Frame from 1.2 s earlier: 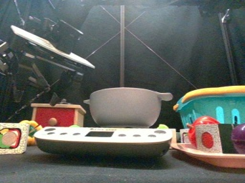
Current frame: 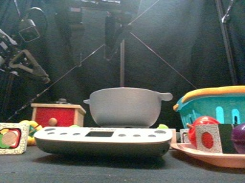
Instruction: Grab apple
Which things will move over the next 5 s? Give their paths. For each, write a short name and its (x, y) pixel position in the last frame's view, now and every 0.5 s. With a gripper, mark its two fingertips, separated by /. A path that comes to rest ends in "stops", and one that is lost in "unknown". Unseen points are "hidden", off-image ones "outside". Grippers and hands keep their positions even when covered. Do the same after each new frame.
red toy apple: (205, 133) (205, 133) (205, 133) (205, 133) (205, 133) (205, 133) (205, 133) (205, 133) (206, 133) (209, 127) (212, 120)
left gripper: (49, 79)/(47, 83) (51, 78)/(48, 81) (53, 77)/(50, 80) (57, 74)/(54, 77) (69, 60)/(68, 66) (73, 65)/(72, 71) (72, 70)/(71, 75) (69, 74)/(68, 79) (68, 75)/(67, 81) stops
right gripper: (78, 66)/(108, 60) (124, 71)/(151, 67) (162, 86)/(180, 85) (196, 86)/(206, 93) (194, 83)/(201, 96) (204, 93)/(211, 106) (206, 101)/(211, 114) (202, 119)/(210, 125) (203, 128)/(210, 130) (201, 123)/(211, 125) (198, 117)/(214, 118)

